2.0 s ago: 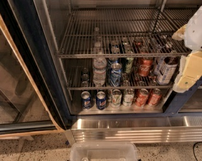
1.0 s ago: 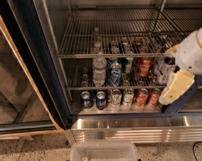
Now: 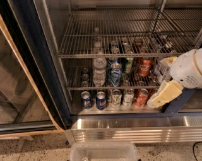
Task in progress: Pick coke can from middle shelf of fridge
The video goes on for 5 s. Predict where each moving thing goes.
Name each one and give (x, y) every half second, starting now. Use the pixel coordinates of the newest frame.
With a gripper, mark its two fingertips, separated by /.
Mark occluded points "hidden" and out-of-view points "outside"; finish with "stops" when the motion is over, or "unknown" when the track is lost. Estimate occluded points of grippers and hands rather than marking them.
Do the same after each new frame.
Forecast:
robot gripper: (150, 104)/(161, 62) (139, 105)/(156, 67) (128, 105)/(151, 72) (122, 100)/(151, 73) (121, 97)/(152, 70) (121, 98)/(155, 77) (121, 97)/(157, 83) (118, 93)/(154, 81) (118, 90)/(154, 79) (118, 86)/(154, 77) (119, 83)/(154, 75)

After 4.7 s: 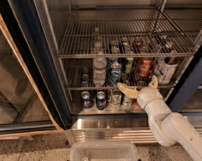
robot gripper: (118, 85)/(154, 76) (119, 82)/(154, 74) (119, 79)/(154, 72) (120, 76)/(154, 71) (122, 75)/(157, 71) (123, 74)/(159, 71) (122, 72)/(158, 70) (121, 69)/(157, 68) (123, 68)/(159, 68) (124, 68)/(160, 68) (126, 67)/(161, 69)

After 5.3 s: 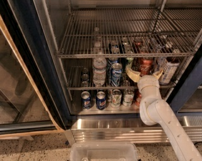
robot gripper: (127, 67)/(162, 69) (131, 66)/(161, 68) (133, 65)/(158, 66) (135, 65)/(156, 66) (135, 64)/(155, 65) (136, 63)/(155, 63) (136, 62)/(155, 62) (137, 61)/(155, 62) (137, 61)/(155, 62) (138, 61)/(154, 62) (139, 60)/(154, 62)

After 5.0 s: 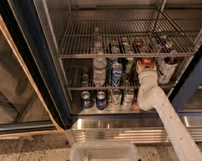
red Coke can: (146, 64) (146, 64) (146, 64) (147, 65) (148, 66) (148, 68) (149, 70) (150, 72) (150, 75) (153, 75) (156, 75)
robot gripper: (139, 60)/(154, 62) (139, 60)/(154, 62) (139, 60)/(154, 62) (140, 61)/(155, 63) (140, 63)/(156, 65) (141, 64)/(157, 67) (141, 66)/(158, 69) (141, 69)/(159, 71) (142, 71)/(160, 74) (144, 71)/(162, 74) (147, 70)/(166, 75)

